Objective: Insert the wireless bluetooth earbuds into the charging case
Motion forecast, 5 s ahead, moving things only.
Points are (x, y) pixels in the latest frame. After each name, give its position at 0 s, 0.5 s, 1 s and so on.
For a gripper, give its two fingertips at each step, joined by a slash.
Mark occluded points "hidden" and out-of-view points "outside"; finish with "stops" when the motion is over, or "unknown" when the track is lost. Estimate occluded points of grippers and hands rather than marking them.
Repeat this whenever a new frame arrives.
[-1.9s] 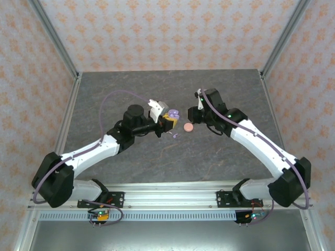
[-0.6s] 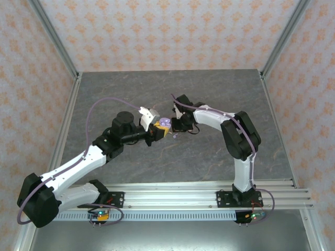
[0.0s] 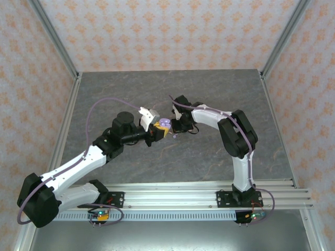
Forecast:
purple earbud: (175, 136) (175, 138) (174, 139) (174, 140) (174, 140) (174, 140) (175, 140) (175, 141) (176, 141) (178, 140) (184, 138)
robot's right gripper: (175, 132)/(177, 131) (176, 136)/(178, 136) (176, 139)/(179, 138) (173, 136)/(182, 135) (170, 134)/(178, 134) (172, 137)/(179, 137) (172, 138)/(178, 138) (172, 138)/(176, 138) (173, 139)/(176, 139) (176, 138)/(179, 137) (181, 133)/(183, 132)

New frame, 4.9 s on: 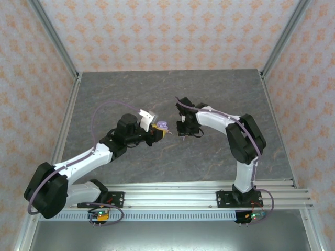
purple charging case: (162, 127) (165, 128) (167, 129) (168, 126) (169, 123) (169, 123) (169, 123) (169, 122) (169, 122) (168, 122) (165, 124)
robot's left gripper: (163, 129)/(165, 131) (164, 133)/(166, 134) (168, 131)/(170, 133) (171, 129)/(172, 131) (171, 127)/(172, 128) (171, 126)/(172, 127) (171, 125)/(173, 126) (172, 126)/(174, 128) (172, 126)/(174, 127) (172, 125)/(174, 126) (164, 128)/(167, 129)
robot's right gripper: (181, 134)/(184, 134) (179, 125)/(182, 125) (177, 118)/(180, 118) (171, 116)/(174, 116) (169, 116)/(172, 115) (169, 116)/(171, 115) (168, 117)/(171, 116) (168, 117)/(171, 116) (168, 117)/(171, 116) (169, 118)/(172, 117) (181, 115)/(184, 115)

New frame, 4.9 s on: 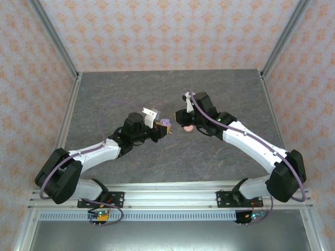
robot's left gripper: (166, 126)/(169, 128) (161, 128)/(163, 130) (160, 128)/(163, 129) (160, 128)/(163, 129) (160, 128)/(163, 129) (160, 128)/(163, 129) (160, 128)/(163, 129) (160, 128)/(163, 129) (160, 128)/(163, 129) (165, 133)/(168, 134) (173, 134)/(174, 135)
robot's right gripper: (177, 115)/(180, 114) (194, 127)/(197, 127) (205, 134)/(207, 134) (202, 133)/(211, 134) (202, 130)/(209, 131) (203, 133)/(209, 134) (203, 133)/(208, 134) (203, 134)/(207, 134) (203, 134)/(206, 134) (202, 133)/(205, 133) (196, 120)/(198, 120)

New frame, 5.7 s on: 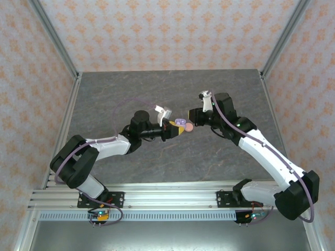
robot's left gripper: (182, 127)/(183, 128) (185, 125)/(186, 127) (187, 123)/(188, 125) (187, 123)/(188, 125) (187, 122)/(188, 124) (187, 122)/(188, 123) (186, 123)/(187, 124) (185, 124)/(186, 126) (183, 124)/(185, 125) (182, 125)/(184, 127) (181, 133)/(182, 136)
robot's right gripper: (190, 113)/(192, 112) (187, 112)/(189, 111) (186, 113)/(189, 112) (185, 113)/(188, 113) (185, 114)/(187, 113) (185, 114)/(188, 113) (183, 119)/(188, 117) (183, 121)/(191, 118) (185, 120)/(193, 118) (187, 119)/(196, 117) (183, 117)/(186, 117)

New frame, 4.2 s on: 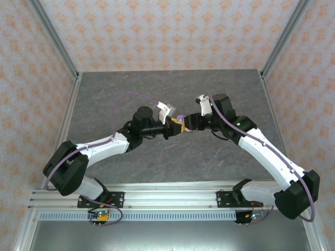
purple charging case: (181, 120) (181, 125) (180, 130) (180, 133) (179, 131) (174, 119) (170, 105) hidden hidden hidden hidden
robot's left gripper: (183, 124)/(185, 125) (182, 128)/(183, 130) (180, 134)/(181, 137) (179, 134)/(181, 137) (178, 132)/(180, 135) (173, 121)/(176, 123) (168, 108)/(171, 109) (171, 99)/(174, 99) (173, 101)/(176, 101) (170, 103)/(175, 102) (165, 101)/(174, 101)
robot's right gripper: (185, 120)/(194, 118) (187, 117)/(194, 116) (181, 120)/(183, 120) (180, 124)/(182, 124) (181, 124)/(183, 123) (188, 120)/(195, 119) (203, 120)/(210, 121) (204, 125)/(211, 126) (204, 127)/(211, 128) stops

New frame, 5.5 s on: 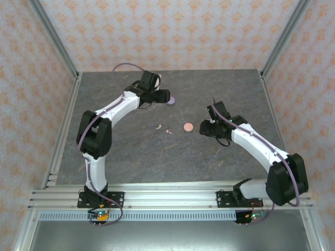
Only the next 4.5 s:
robot's left gripper: (157, 96)/(167, 97) (167, 114)/(176, 115) (177, 119)/(182, 119) (184, 118)/(188, 118) (184, 122)/(186, 122) (181, 124)/(183, 124) (179, 127)/(181, 127) (178, 127)/(181, 127) (174, 121)/(179, 122) (175, 121)/(180, 120)
robot's right gripper: (203, 130)/(211, 131) (196, 133)/(201, 134) (194, 133)/(196, 134) (193, 132)/(195, 133) (193, 131)/(195, 131) (194, 128)/(196, 129) (194, 127)/(195, 128) (195, 126)/(197, 127) (199, 121)/(203, 123) (192, 123)/(196, 125)

